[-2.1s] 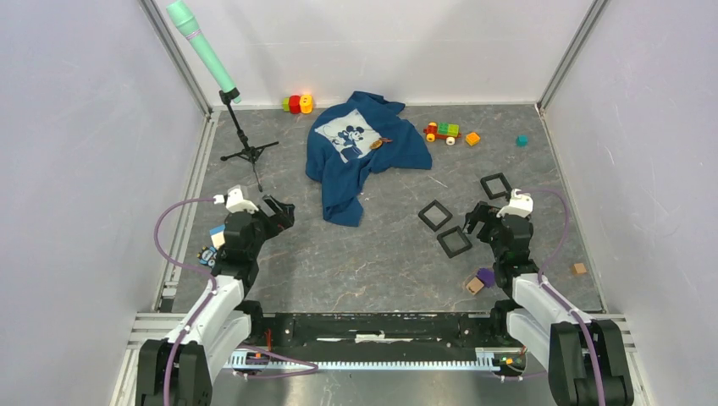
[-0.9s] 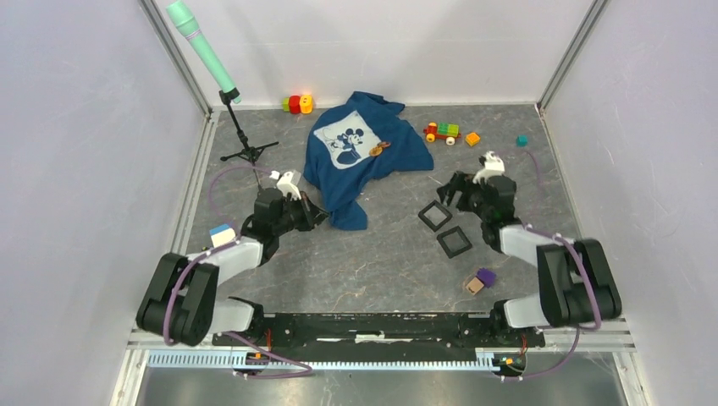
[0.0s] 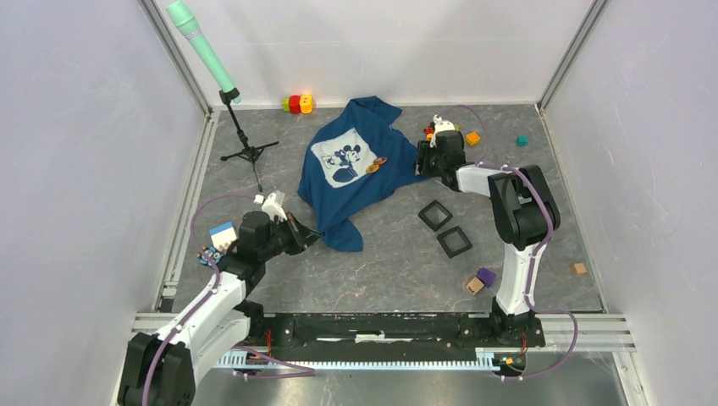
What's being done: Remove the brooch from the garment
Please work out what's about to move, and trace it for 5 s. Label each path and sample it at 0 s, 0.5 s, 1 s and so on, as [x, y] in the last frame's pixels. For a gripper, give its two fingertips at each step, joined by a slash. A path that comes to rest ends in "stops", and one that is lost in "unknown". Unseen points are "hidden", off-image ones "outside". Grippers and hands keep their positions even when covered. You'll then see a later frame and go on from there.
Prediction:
blue printed T-shirt: [356, 169] [350, 182] [347, 197] [348, 204] [348, 204] [348, 204] [348, 204] [348, 204] [348, 207] [350, 211] [352, 213]
round orange brooch with white back: [374, 167] [364, 185] [357, 206] [358, 213] [358, 213] [358, 213] [358, 213] [357, 212] [358, 215] [364, 213] [370, 206]
left gripper: [321, 237]/[321, 233] [290, 237]/[288, 232] [281, 223]/[268, 213] [320, 210]/[304, 195] [358, 214]/[361, 201] [372, 215]/[385, 203] [371, 215]/[389, 204] [361, 209]/[370, 204] [358, 213]/[362, 209] [364, 214]/[366, 209] [369, 209]/[369, 205]
right gripper: [418, 174]/[417, 168] [419, 204]/[418, 199] [414, 235]/[412, 228] [418, 241]/[412, 230] [426, 239]/[418, 220] [432, 240]/[422, 219] [435, 243]/[426, 225] [430, 247]/[421, 232] [413, 241]/[400, 226] [401, 233]/[385, 217] [399, 228]/[380, 211]

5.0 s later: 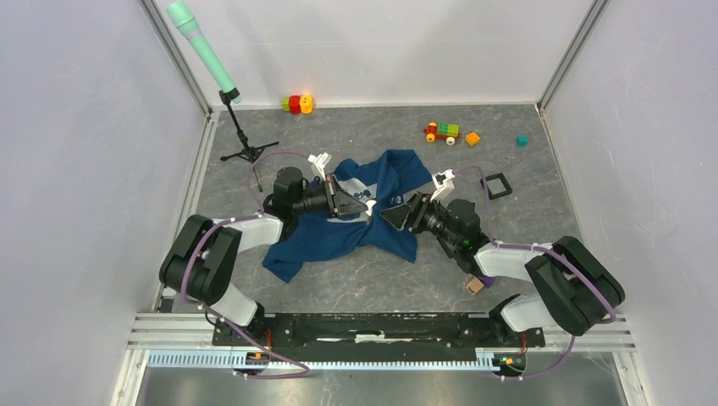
round orange brooch with white back: [370, 206] [374, 203] [374, 205] [374, 206] [374, 206] [375, 206] [374, 207] [371, 207] [368, 205] [365, 211] [357, 230]
right gripper: [399, 229]/[380, 212] [397, 222]/[378, 204] [395, 218]/[376, 200] [394, 218]/[376, 200] [393, 218]/[377, 201] [392, 219]/[378, 202] [390, 222]/[376, 204] [390, 225]/[377, 207] [390, 227]/[375, 208] [387, 234]/[370, 218] [385, 233]/[371, 221]

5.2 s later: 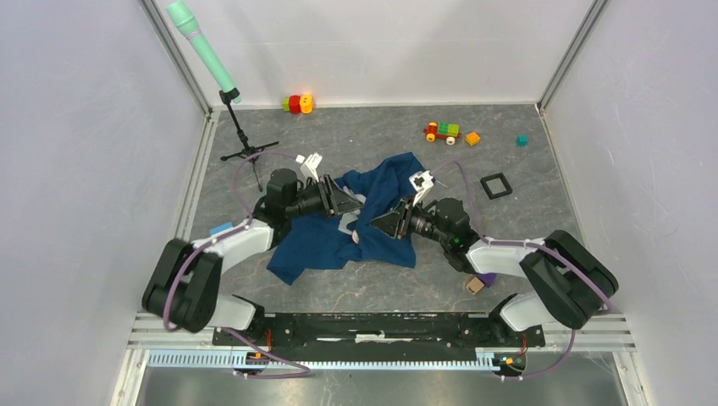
left gripper: [358, 210]/[362, 202] [346, 223]/[351, 214] [334, 236]/[340, 226] [347, 239]/[349, 231] [355, 239]/[355, 233] [359, 235]/[359, 229] [357, 232]/[358, 227] [354, 229]/[356, 224] [352, 228]/[354, 225] [354, 233]/[356, 230] [361, 238]/[364, 234]
right gripper: [384, 232]/[371, 222] [381, 239]/[372, 229] [378, 245]/[372, 236] [378, 245]/[372, 236] [378, 243]/[371, 235] [381, 238]/[376, 230] [375, 232]/[371, 226] [372, 229]/[369, 224] [373, 230]/[370, 225] [372, 234]/[368, 228] [373, 240]/[368, 234]

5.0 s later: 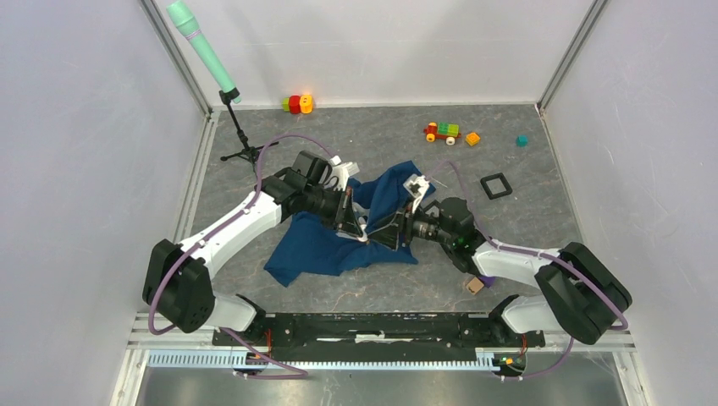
round orange brooch with white back: [363, 237] [369, 236] [369, 235] [366, 233] [361, 225] [352, 214] [363, 201] [376, 198] [387, 206] stops
left gripper: [361, 238]/[363, 234] [365, 237]/[367, 233] [366, 236]/[369, 232] [364, 234]/[366, 229] [359, 227]/[360, 222] [350, 217]/[351, 213] [361, 205]/[362, 200] [374, 203]/[374, 198] [384, 210]/[384, 206] stops
right gripper: [372, 240]/[368, 234] [374, 233]/[370, 227] [374, 232]/[371, 227] [371, 232]/[368, 227] [373, 234]/[370, 229] [374, 240]/[369, 234] [397, 232]/[388, 222] [410, 223]/[399, 210] [404, 214]/[394, 203] [396, 209]/[389, 202] [395, 206]/[391, 200]

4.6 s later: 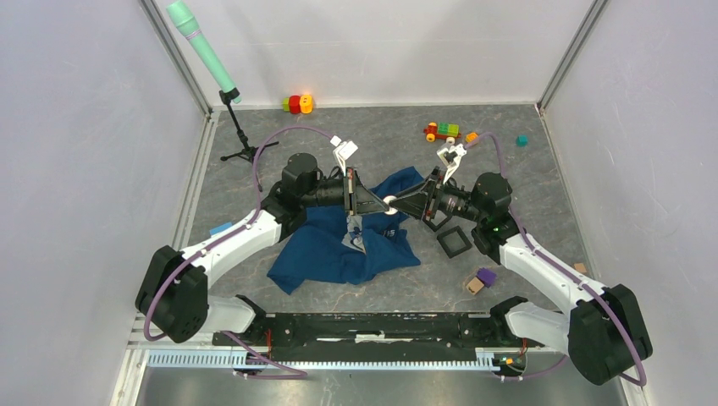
blue printed T-shirt: [349, 232] [349, 232] [349, 232] [349, 232] [349, 232] [349, 232] [331, 221] [324, 216] stops
round orange brooch with white back: [390, 205] [391, 203] [393, 202] [394, 198] [392, 200] [397, 230] [343, 206] [346, 201] [362, 210] [358, 216] [353, 215]
black square frame: [454, 241] [454, 241] [454, 241] [454, 241] [454, 241] [454, 241] [454, 241] [444, 244] [436, 247] stops
left gripper: [388, 209]/[388, 204] [389, 208]/[389, 203] [390, 206]/[390, 202] [393, 203]/[393, 199] [390, 204]/[390, 200] [394, 235]/[395, 230] [341, 210]/[343, 206] [344, 206]/[346, 201] [359, 215]/[360, 210] [356, 220]/[357, 216] [351, 219]/[352, 215]
right gripper: [395, 209]/[389, 202] [395, 205]/[391, 199] [395, 203]/[392, 197] [397, 199]/[394, 193] [396, 203]/[392, 196] [422, 218]/[414, 203] [445, 234]/[440, 224] [441, 244]/[437, 235] [434, 234]/[431, 225] [429, 218]/[425, 210] [419, 224]/[414, 212]

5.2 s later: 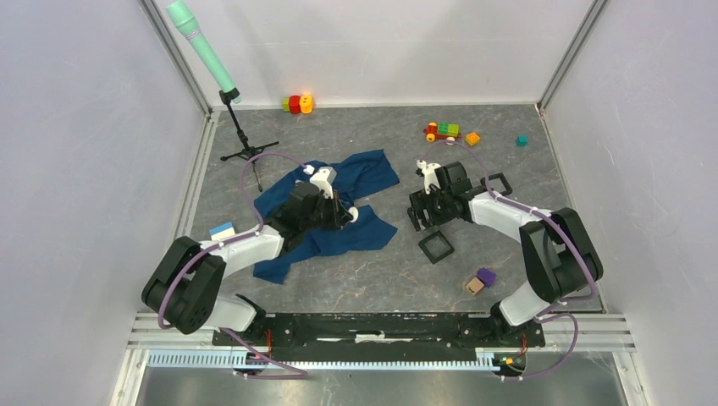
round orange brooch with white back: [352, 214] [362, 213] [373, 212] [370, 208] [377, 214] [383, 218] [388, 218] [386, 217] [388, 219] [388, 219] [397, 211]
black square frame: [423, 214] [411, 216] [403, 223] [395, 219] [392, 218] [392, 218] [392, 218] [392, 218] [392, 218] [392, 218] [399, 211]
left gripper: [350, 219]/[351, 214] [359, 218]/[360, 213] [371, 216]/[371, 212] [370, 211]/[368, 207] [377, 217]/[375, 213] [382, 220]/[381, 216] [387, 221]/[385, 216] [385, 219]/[383, 214] [387, 221]/[385, 216] [386, 224]/[382, 214] [385, 229]/[378, 209]
right gripper: [416, 227]/[411, 213] [407, 225]/[402, 211] [396, 232]/[396, 219] [397, 225]/[391, 206] [396, 222]/[389, 202] [396, 222]/[389, 202] [396, 222]/[390, 202] [395, 221]/[389, 201] [396, 221]/[389, 200] [396, 221]/[389, 201] [404, 210]/[399, 191]

